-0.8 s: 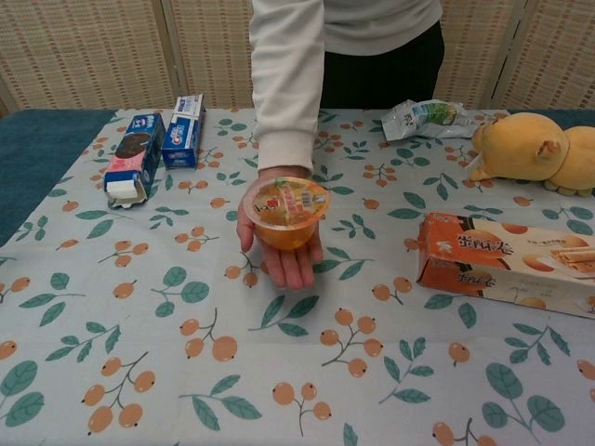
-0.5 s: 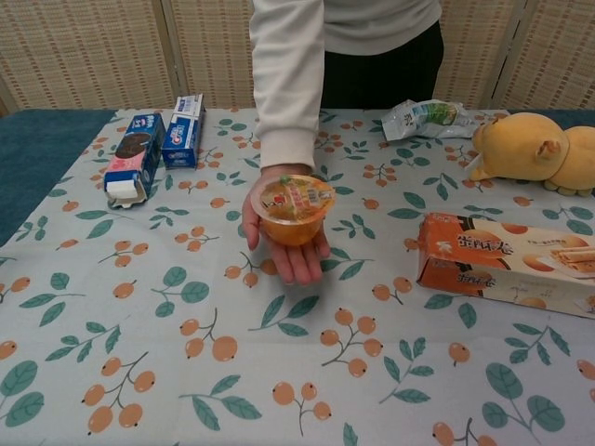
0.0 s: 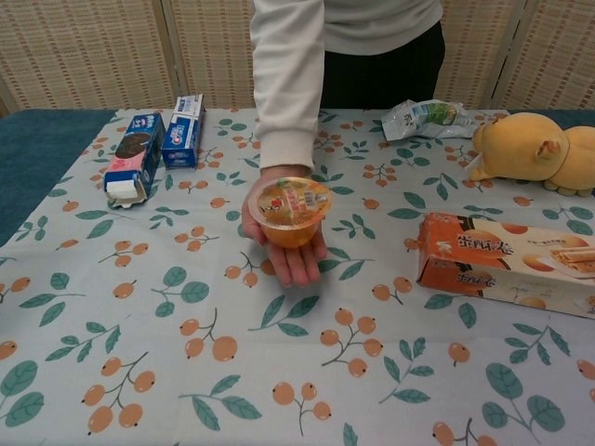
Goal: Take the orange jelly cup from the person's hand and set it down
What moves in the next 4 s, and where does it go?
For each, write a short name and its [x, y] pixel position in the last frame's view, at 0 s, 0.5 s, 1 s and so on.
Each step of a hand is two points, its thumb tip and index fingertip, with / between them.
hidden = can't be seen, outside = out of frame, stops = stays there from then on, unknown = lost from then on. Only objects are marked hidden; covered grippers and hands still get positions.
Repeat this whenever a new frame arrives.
orange jelly cup: [290, 212] [285, 214] [286, 215] [288, 211] [285, 213] [247, 183] [161, 200] [137, 226] [133, 230]
human hand: [261, 242]/[286, 282] [257, 245]/[281, 284] [259, 247]/[283, 287] [260, 238]/[285, 282] [256, 242]/[279, 283] [260, 244]/[285, 286] [259, 244]/[285, 283] [253, 242]/[278, 280] [250, 241]/[273, 278]
five-fingered robot hand: outside [89, 221]/[164, 119] [211, 236]/[294, 155] [251, 241]/[333, 172] [265, 240]/[328, 191] [232, 208]/[287, 159] [147, 224]/[203, 179] [125, 250]/[175, 207] [92, 225]/[147, 159]

